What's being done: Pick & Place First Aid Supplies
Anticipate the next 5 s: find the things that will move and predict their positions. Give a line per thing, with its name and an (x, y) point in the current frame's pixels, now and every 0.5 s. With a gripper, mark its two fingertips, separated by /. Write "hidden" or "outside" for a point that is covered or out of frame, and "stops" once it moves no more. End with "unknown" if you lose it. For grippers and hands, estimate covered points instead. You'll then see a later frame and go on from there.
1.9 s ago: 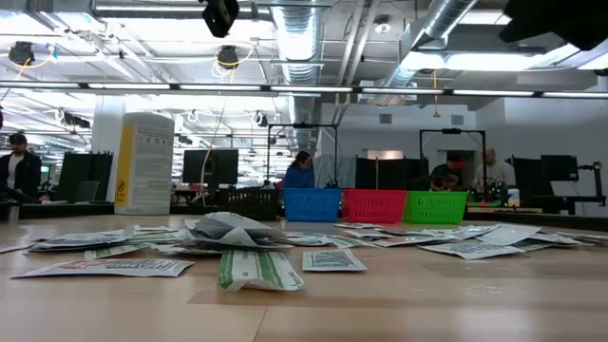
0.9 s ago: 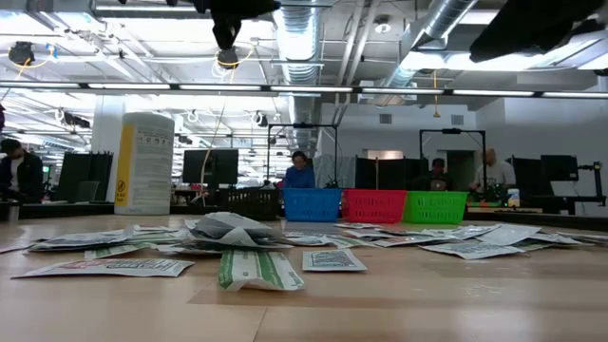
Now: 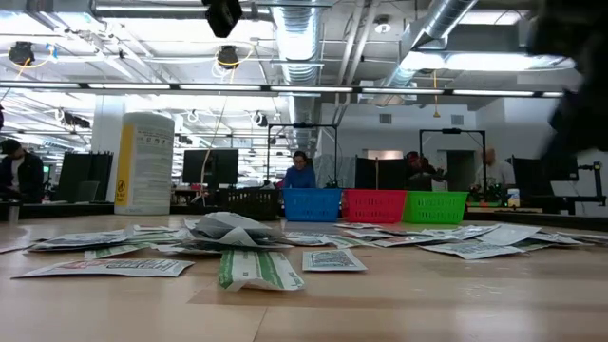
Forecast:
green-striped bandage packet: (525, 244) (525, 244) (489, 236) (469, 232) (465, 232) (463, 232) (461, 232) (447, 195) (362, 65) hidden hidden
white gauze packet: (507, 235) (506, 235) (468, 227) (454, 227) (453, 229) stops
black-printed white sachet: (471, 249) (471, 249) (457, 244) (453, 242) (454, 241) (447, 241) (443, 240) stops
robot's left gripper: outside (253, 16)/outside (261, 9)/outside outside outside outside outside outside outside outside outside
robot's right gripper: (550, 152)/(543, 165) (592, 249)/(586, 253) (498, 249)/(498, 248) (474, 224)/(470, 222) (491, 227)/(468, 213) (472, 241)/(443, 220) (463, 239)/(450, 229) (425, 180)/(424, 180) outside outside outside

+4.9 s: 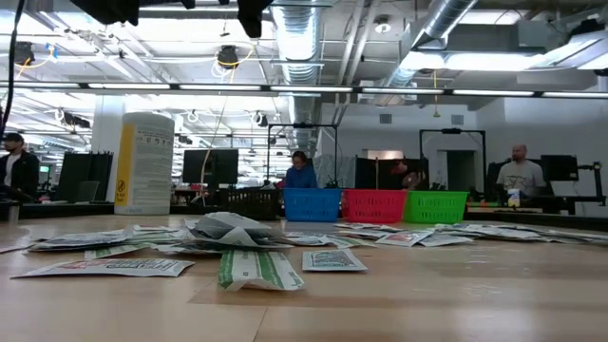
green-striped bandage packet: hidden hidden hidden (281, 16) (269, 128) (270, 161) (266, 168) (258, 175) hidden hidden hidden
robot's left gripper: outside outside outside (285, 37)/(285, 37) (268, 134)/(268, 134) (268, 164)/(268, 164) (264, 170)/(268, 164) (262, 173)/(269, 161) (258, 175)/(266, 163) (250, 183)/(259, 171) (275, 108)/(277, 93)
robot's right gripper: outside outside outside (347, 39)/(351, 51) (359, 107)/(365, 112) (365, 112)/(369, 119) stops

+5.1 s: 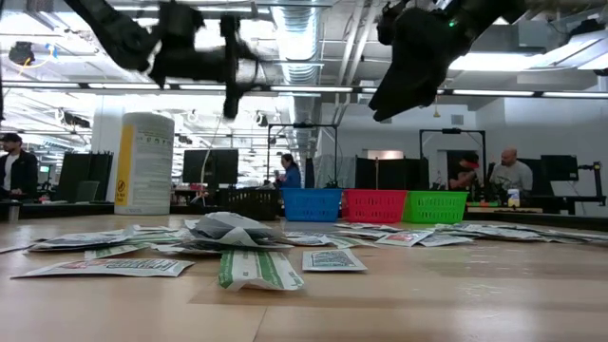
red-printed white sachet: (405, 238) (405, 238) (405, 238) (405, 238) (405, 238) (407, 237) (420, 239) (427, 240) (427, 240) (426, 237) (405, 237)
black-printed white sachet: (442, 239) (442, 239) (442, 239) (442, 239) (442, 239) (449, 240) (457, 241) (462, 241) (462, 241) (462, 241) (444, 239)
robot's left gripper: (277, 79)/(278, 63) outside outside outside outside outside outside stops
robot's right gripper: (370, 108)/(374, 119) (424, 57)/(437, 89) outside (476, 114)/(501, 135) (432, 158)/(434, 162) (465, 246)/(450, 233) (467, 237)/(447, 224) (449, 235)/(432, 224) (445, 234)/(434, 229) (449, 244)/(439, 240) (440, 245)/(437, 244)

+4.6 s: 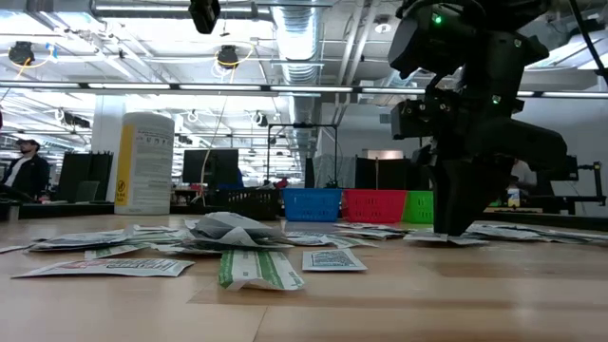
white gauze packet: (448, 231) (443, 226) (420, 194) (353, 112) hidden hidden hidden hidden hidden hidden hidden
red-printed white sachet: (426, 237) (404, 238) stops
black-printed white sachet: (462, 240) (443, 239) stops
robot's right gripper: (451, 247)/(442, 242) (439, 244)/(438, 243) (416, 207)/(416, 207) (305, 51)/(305, 51) outside outside outside outside outside outside outside

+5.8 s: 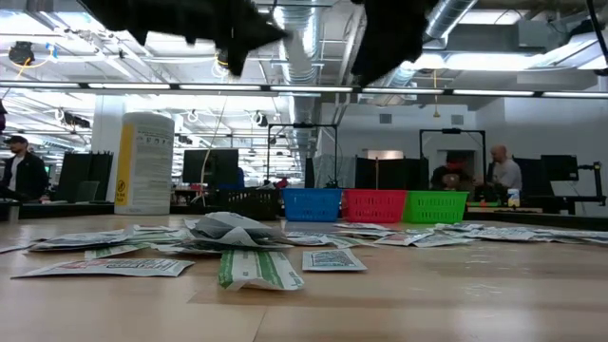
white gauze packet: (296, 52) (277, 107) (258, 161) hidden hidden hidden hidden hidden hidden hidden hidden
robot's left gripper: (291, 40)/(291, 39) (249, 121)/(250, 121) (256, 159)/(257, 159) (255, 169)/(261, 168) (272, 96)/(275, 86) (262, 45)/(260, 31) (262, 44)/(260, 29) (262, 44)/(260, 29) (262, 44)/(260, 29) (262, 39)/(259, 23) (262, 37)/(259, 20)
robot's right gripper: (353, 76)/(361, 87) (372, 137)/(382, 140) (363, 140)/(373, 141) (364, 140)/(372, 140) (362, 132)/(371, 135) (359, 129)/(370, 145) (443, 232)/(440, 228) (450, 242)/(445, 238) (453, 224)/(440, 220) (464, 261)/(448, 256) (453, 266)/(441, 261)

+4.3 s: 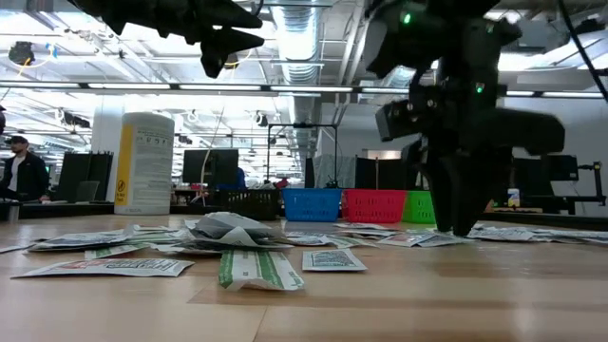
small white sachet: (458, 234) (458, 234) (450, 233) (448, 235) (448, 235) (450, 233) (467, 230) (445, 192) (390, 132) (351, 92) (322, 64)
red-printed white sachet: (407, 239) (406, 238) (396, 237) (397, 238) (397, 238) (396, 237) (400, 237) (394, 237) (380, 237) stops
black-printed white sachet: (443, 240) (439, 239) (429, 237) (432, 239) (432, 239) (429, 238) (435, 235) (430, 234) (414, 232) stops
robot's left gripper: (262, 42)/(260, 26) (261, 37)/(259, 20) (262, 37)/(259, 21) (262, 37)/(259, 21) (262, 37)/(259, 21) (262, 37)/(259, 21) (262, 37)/(259, 21) (261, 37)/(259, 21) (261, 34)/(258, 17) (266, 51)/(268, 30) (281, 59)/(284, 38)
robot's right gripper: (456, 238)/(442, 234) (466, 275)/(451, 269) (440, 244)/(434, 242) (438, 201)/(437, 201) (441, 223)/(434, 222) (445, 263)/(437, 259) (455, 259)/(454, 258) (462, 201)/(462, 201) (384, 140)/(384, 140) (323, 77)/(323, 77) (316, 68)/(316, 68)

